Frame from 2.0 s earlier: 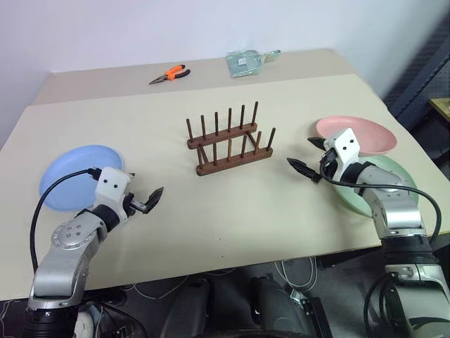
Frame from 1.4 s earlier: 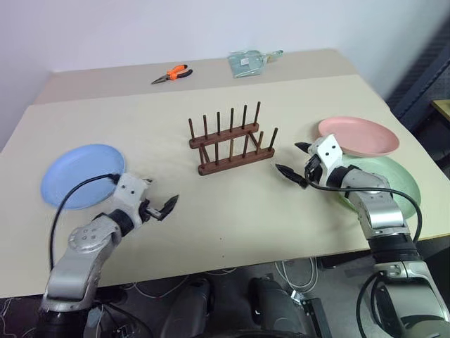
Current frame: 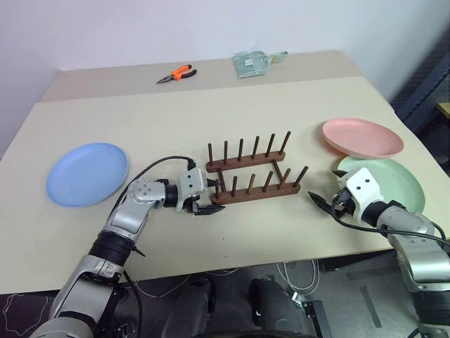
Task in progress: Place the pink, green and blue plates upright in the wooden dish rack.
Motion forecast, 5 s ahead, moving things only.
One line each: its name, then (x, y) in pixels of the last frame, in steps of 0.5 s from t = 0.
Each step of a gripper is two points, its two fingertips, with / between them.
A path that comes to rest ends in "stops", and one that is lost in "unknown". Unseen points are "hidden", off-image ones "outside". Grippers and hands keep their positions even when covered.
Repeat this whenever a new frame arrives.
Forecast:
wooden dish rack: (255, 173) (255, 173) (252, 162) (248, 151) stops
pink plate: (362, 139) (362, 139) (362, 139) (362, 139) (362, 129) (361, 105) (306, 78) (291, 92) (292, 123) stops
green plate: (379, 189) (379, 189) (379, 189) (379, 189) (379, 189) (379, 189) (379, 189) (379, 189) (379, 189) (378, 187) (393, 186)
left gripper: (219, 182)/(226, 207) (225, 204)/(228, 212) (226, 194)/(228, 197) (223, 184)/(225, 186) (227, 191)/(229, 193) (229, 191)/(230, 193) (227, 189)/(228, 191) (228, 189)/(229, 191) (227, 189)/(229, 192) (233, 194)/(235, 196) (233, 195)/(236, 197)
right gripper: (308, 192)/(331, 171) (288, 196)/(297, 188) (277, 185)/(280, 183) (297, 165)/(305, 155) (331, 151)/(343, 133) (340, 140)/(344, 134) (301, 102)/(305, 100) (292, 105)/(297, 103) (304, 107)/(321, 98) (324, 178)/(345, 163) (349, 180)/(353, 175)

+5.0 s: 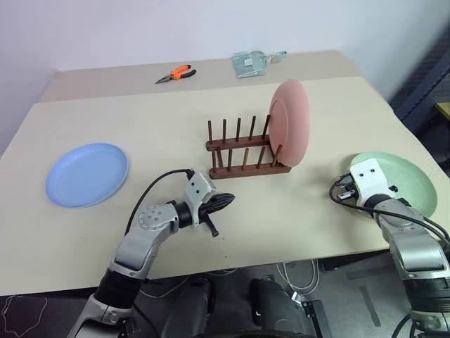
green plate: (393, 186) (403, 89) (349, 68) (302, 93) (255, 118) (254, 125) (254, 125) (253, 125) (251, 125) stops
blue plate: (87, 175) (87, 175) (86, 176) (85, 176) (84, 176) (84, 176) (85, 176) (93, 169) (128, 136) (164, 103) (188, 77)
left gripper: (233, 195)/(236, 197) (231, 196)/(233, 198) (229, 193)/(230, 195) (225, 191)/(227, 193) (221, 189)/(224, 191) (191, 179)/(198, 181) (74, 154)/(99, 155) (70, 181)/(73, 186) (96, 140)/(99, 146) (121, 99)/(124, 105) (133, 80)/(140, 87)
right gripper: (349, 180)/(353, 175) (359, 103)/(364, 99) (328, 70)/(334, 67) (289, 76)/(295, 75) (251, 83)/(256, 82) (249, 102)/(271, 75) (207, 165)/(213, 121) (200, 170)/(201, 130) (196, 157)/(196, 130) (192, 144)/(190, 130) (188, 131)/(188, 125)

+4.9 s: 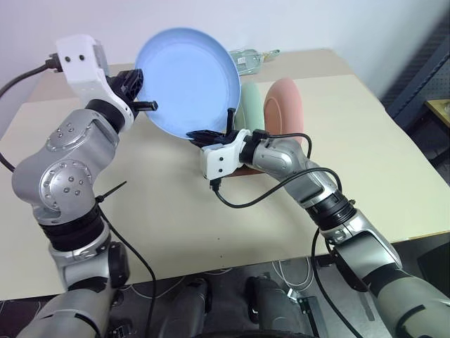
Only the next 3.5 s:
blue plate: (187, 83) (192, 51) (195, 81) (211, 108) (212, 125) (211, 123) (212, 127) (214, 128)
left gripper: (141, 70)/(143, 77) (102, 123)/(127, 126) (153, 168)/(172, 176) (165, 173)/(184, 182) (168, 175)/(187, 184) (173, 175)/(191, 184) (179, 176)/(197, 186) (182, 175)/(200, 186)
right gripper: (189, 139)/(186, 134) (185, 99)/(192, 92) (192, 91)/(199, 89) (207, 97)/(212, 97) (197, 104)/(217, 104) (196, 121)/(215, 96) (203, 126)/(220, 97) (213, 118)/(229, 85)

